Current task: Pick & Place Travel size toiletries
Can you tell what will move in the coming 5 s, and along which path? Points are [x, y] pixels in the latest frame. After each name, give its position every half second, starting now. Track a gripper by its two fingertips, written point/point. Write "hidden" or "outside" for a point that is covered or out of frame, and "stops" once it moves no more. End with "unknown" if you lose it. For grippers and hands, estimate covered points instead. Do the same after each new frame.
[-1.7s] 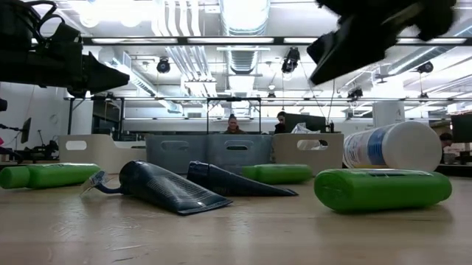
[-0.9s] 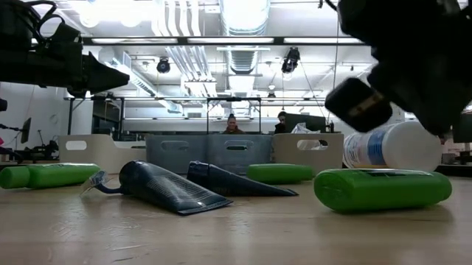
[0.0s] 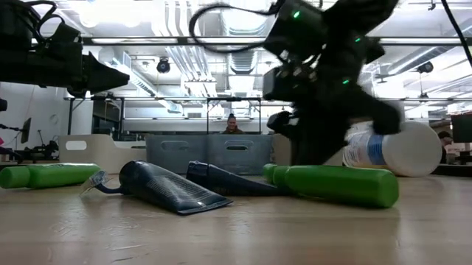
green travel bottle: [286, 174] [279, 173] [274, 172] stops
robot's right gripper: [296, 185]/[296, 185] [309, 160]/[309, 160] [273, 134]/[272, 134] [274, 132]/[255, 119] [273, 131]/[247, 112] [273, 135]/[247, 118] [265, 158]/[241, 141] [274, 151]/[251, 138] [279, 160]/[253, 151] [287, 168]/[253, 163] [284, 173]/[253, 168]

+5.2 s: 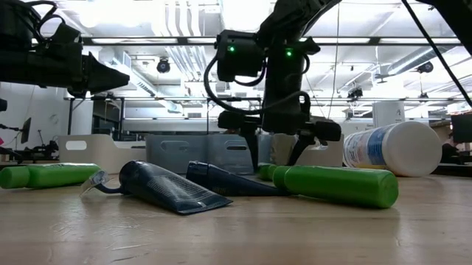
green travel bottle: [274, 172] [273, 172] [261, 163] [242, 147] [212, 112] [176, 95] [153, 76] [149, 72] [162, 90] [174, 102] [181, 110]
robot's left gripper: [124, 85]/[126, 83] [124, 85]/[126, 83] [124, 85]/[126, 82] [124, 85]/[126, 82] [124, 85]/[126, 83] [124, 85]/[126, 83] [124, 85]/[126, 83] [124, 85]/[126, 82] [124, 85]/[126, 83] [125, 80]/[127, 75] [127, 78]/[127, 69]
robot's right gripper: [286, 176]/[258, 172] [283, 178]/[263, 176] [269, 168]/[247, 163] [256, 163]/[237, 157] [226, 126]/[204, 118] [180, 98]/[164, 91] [146, 67]/[141, 67] [142, 65]/[141, 70] [156, 85]/[157, 90] [167, 99]/[173, 99] [178, 106]/[183, 104]

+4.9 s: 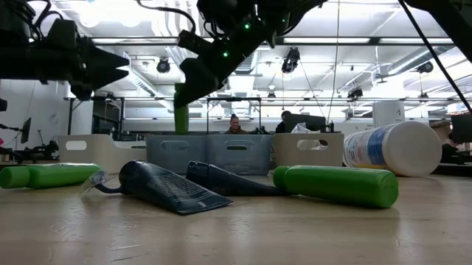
green travel bottle: [181, 110] [178, 109] [178, 111] [177, 110] [176, 109] [179, 111] [182, 110] [183, 106] [190, 121] [201, 134] hidden
robot's left gripper: [126, 77]/[127, 68] [148, 77]/[147, 71] [174, 91]/[173, 89] [179, 84]/[177, 81] [179, 85]/[177, 83] [181, 85]/[180, 83] [180, 87]/[180, 85] [180, 85]/[182, 84] [187, 97]/[191, 97] [199, 111]/[204, 112] [199, 127]/[204, 127]
robot's right gripper: [177, 105]/[182, 103] [174, 104]/[179, 103] [173, 104]/[177, 104] [172, 102]/[176, 102] [172, 102]/[176, 102] [174, 104]/[178, 104] [194, 104]/[200, 104] [209, 106]/[214, 107] [244, 98]/[247, 100] [274, 107]/[273, 108] [282, 118]/[281, 118]

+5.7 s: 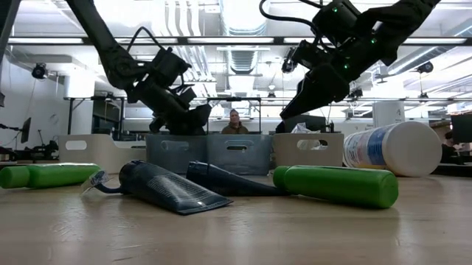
robot's left gripper: [197, 132]/[204, 132] [195, 128]/[206, 128] [200, 99]/[209, 98] [199, 69]/[206, 66] [190, 76]/[194, 73] [191, 74]/[195, 71] [193, 73]/[192, 67] [185, 59]/[176, 48] [176, 50]/[163, 36] [167, 52]/[150, 38] [161, 63]/[143, 49]
robot's right gripper: [282, 118]/[280, 117] [282, 117]/[281, 118] [281, 116]/[281, 118] [278, 98]/[277, 103] [284, 75]/[277, 85] [284, 78]/[281, 90] [300, 60]/[300, 84] [310, 60]/[315, 90] [327, 134]/[331, 143] [315, 166]/[321, 166] [339, 194]/[346, 186]

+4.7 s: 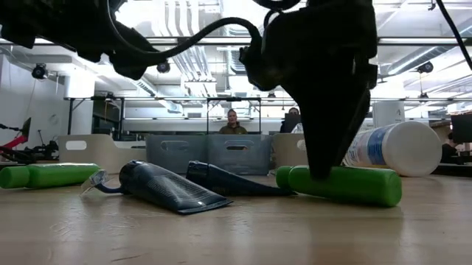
green travel bottle: [341, 185] [344, 182] [338, 170] [297, 126] [264, 93] [252, 79] [251, 77] [248, 81] [241, 86] [216, 90] [196, 93]
robot's left gripper: [164, 55]/[146, 41] [161, 63]/[143, 49] [165, 64]/[148, 55] [167, 62]/[151, 57] [186, 54]/[172, 51] [221, 62]/[211, 63] [231, 63]/[222, 65] [228, 63]/[224, 64] [219, 71]/[216, 71] [202, 71]/[201, 71] [187, 70]/[187, 71]
robot's right gripper: [323, 176]/[331, 175] [349, 202]/[352, 192] [349, 184]/[342, 181] [304, 136]/[300, 137] [259, 90]/[258, 95] [256, 86]/[254, 92] [252, 83]/[250, 90] [254, 84]/[252, 91] [268, 63]/[261, 76] [307, 59]/[295, 70] [319, 72]/[311, 83]

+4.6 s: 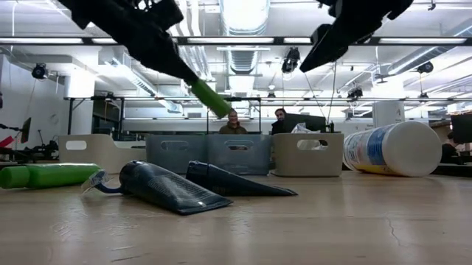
green travel bottle: [209, 97] [192, 92] [190, 123] [193, 143] [196, 150] stops
robot's left gripper: [196, 76]/[196, 76] [185, 72]/[185, 73] [188, 107]/[187, 109] [192, 124]/[192, 125] [195, 132]/[194, 133] [194, 131]/[194, 133] [198, 130]/[198, 132] [202, 121]/[202, 123] [200, 89]/[201, 90] [156, 70]/[156, 66] [104, 92]/[100, 85]
robot's right gripper: [314, 59]/[302, 71] [320, 80]/[313, 89] [315, 85]/[309, 92] [316, 89]/[311, 95] [314, 88]/[310, 93] [313, 89]/[310, 92] [312, 89]/[310, 92] [312, 89]/[310, 92] [313, 88]/[310, 93] [309, 78]/[305, 87] [304, 67]/[301, 80]

